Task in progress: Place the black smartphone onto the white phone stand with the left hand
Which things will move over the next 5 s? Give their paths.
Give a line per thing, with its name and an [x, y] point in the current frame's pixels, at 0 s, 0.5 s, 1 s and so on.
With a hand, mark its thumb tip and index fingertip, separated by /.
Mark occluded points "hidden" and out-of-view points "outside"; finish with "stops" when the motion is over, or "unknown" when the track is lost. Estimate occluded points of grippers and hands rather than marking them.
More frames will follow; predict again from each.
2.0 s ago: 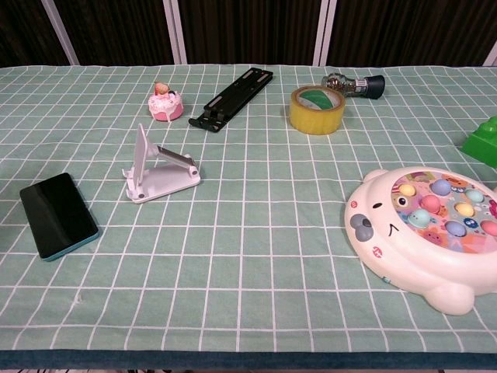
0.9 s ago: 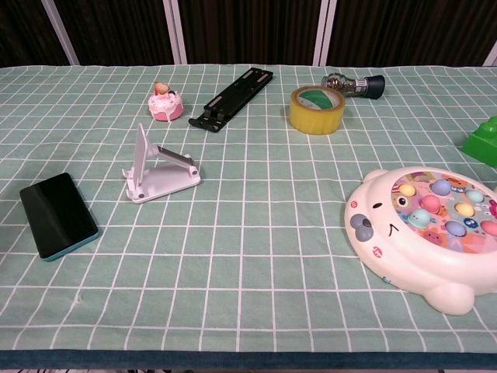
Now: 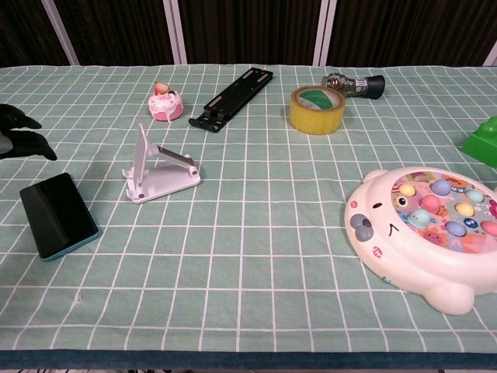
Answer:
black smartphone: [59, 216] [59, 216] [60, 216] [61, 215] [59, 217] [68, 188] [94, 138] [113, 105] [109, 110] [113, 121] [124, 128]
left robot hand: [0, 203]/[55, 159] [22, 224]/[86, 181] [30, 229]/[91, 189] [34, 233]/[92, 195] [33, 235]/[87, 199] [47, 209]/[92, 168] [83, 167]/[105, 119] [115, 134]/[111, 100] [116, 130]/[108, 112] [120, 137]/[113, 125] [130, 141]/[123, 131]

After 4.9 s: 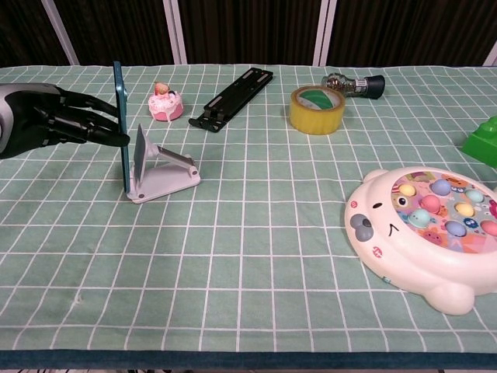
black smartphone: [123, 127] [129, 131] [129, 131] [130, 132] [130, 134] [132, 135] [131, 134] [128, 131] [138, 132] stops
left robot hand: [129, 141]/[122, 131] [134, 142]/[127, 132] [135, 144]/[128, 133] [135, 145]/[129, 133] [135, 147]/[128, 136] [137, 149]/[130, 136] [136, 147]/[129, 134] [133, 144]/[126, 130] [133, 145]/[127, 123] [120, 152]/[98, 123] outside

